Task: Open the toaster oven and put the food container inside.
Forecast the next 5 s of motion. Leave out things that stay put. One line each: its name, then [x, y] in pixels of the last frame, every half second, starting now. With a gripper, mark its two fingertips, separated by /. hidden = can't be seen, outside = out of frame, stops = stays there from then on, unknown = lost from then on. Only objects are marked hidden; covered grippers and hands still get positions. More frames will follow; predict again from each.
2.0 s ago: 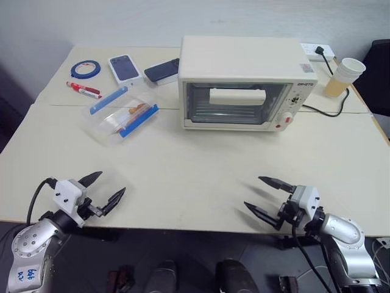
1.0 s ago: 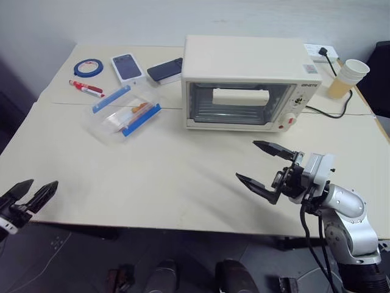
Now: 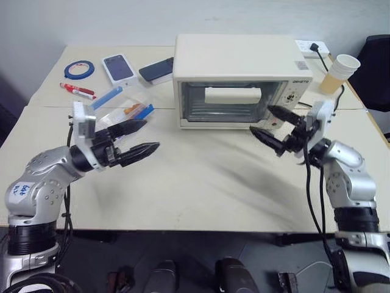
glass toaster oven door with white handle: [229, 103] [230, 104] [230, 114] [230, 114] [237, 132] [230, 150] [227, 151] [235, 152] [224, 151] stops
clear food container with blue clips: [116, 114] [117, 113] [118, 113] [116, 113] [125, 112] [122, 113] [120, 114] [130, 112] [115, 114] stops
left gripper: [147, 121]/[160, 143] [143, 136]/[157, 154] [151, 112]/[160, 124] [184, 93]/[185, 95] [197, 118]/[199, 120] [193, 156]/[194, 158] [96, 156]/[113, 167] [40, 164]/[67, 167] [102, 120]/[101, 125] [111, 122]/[107, 126] [110, 120]/[107, 125]
right gripper: [268, 107]/[250, 128] [258, 96]/[238, 117] [261, 121]/[241, 147] [261, 121]/[244, 149] [285, 156]/[267, 182] [311, 150]/[287, 176] [254, 144]/[238, 176] [244, 148]/[230, 182] [263, 138]/[245, 170] [259, 145]/[240, 175] [257, 149]/[238, 178]

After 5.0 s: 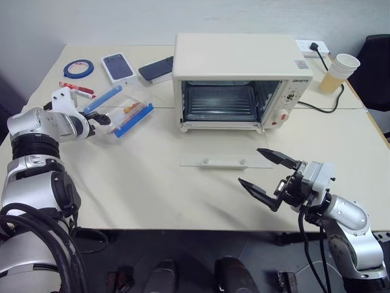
clear food container with blue clips: [115, 113] [112, 115] [97, 117] [158, 134] [212, 134] [223, 146] [227, 149] [229, 150] [241, 131] [246, 125] [244, 131]
left gripper: [110, 120]/[107, 125] [97, 121]/[93, 125] [73, 121]/[70, 125] [130, 125]/[127, 129] [177, 127]/[175, 132] [196, 126]/[192, 131] [193, 139]/[191, 142] [179, 168]/[179, 171] [202, 146]/[202, 148] [204, 140]/[204, 142] [204, 150]/[204, 153]
right gripper: [257, 149]/[238, 178] [256, 148]/[238, 178] [256, 148]/[237, 178] [277, 159]/[258, 186] [288, 167]/[265, 192] [289, 170]/[264, 194] [270, 177]/[254, 195] [238, 189]/[235, 195] [245, 158]/[244, 161] [253, 159]/[253, 162] [283, 155]/[283, 157]

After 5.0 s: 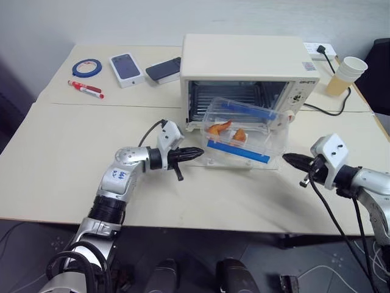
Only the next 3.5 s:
clear food container with blue clips: [244, 131] [229, 125] [228, 125] [230, 112] [232, 98] [229, 98] stops
left gripper: [204, 150]/[204, 153] [202, 154]/[202, 156] [200, 154]/[200, 156] [204, 131]/[204, 134] [207, 109]/[208, 111] [185, 118]/[186, 121] [163, 138]/[164, 141] [148, 155]/[149, 157]
right gripper: [283, 155]/[283, 157] [264, 131]/[264, 134] [274, 161]/[274, 164] [264, 138]/[264, 140] [255, 114]/[255, 117] [258, 128]/[257, 130] [259, 148]/[259, 151] [262, 153]/[262, 156]

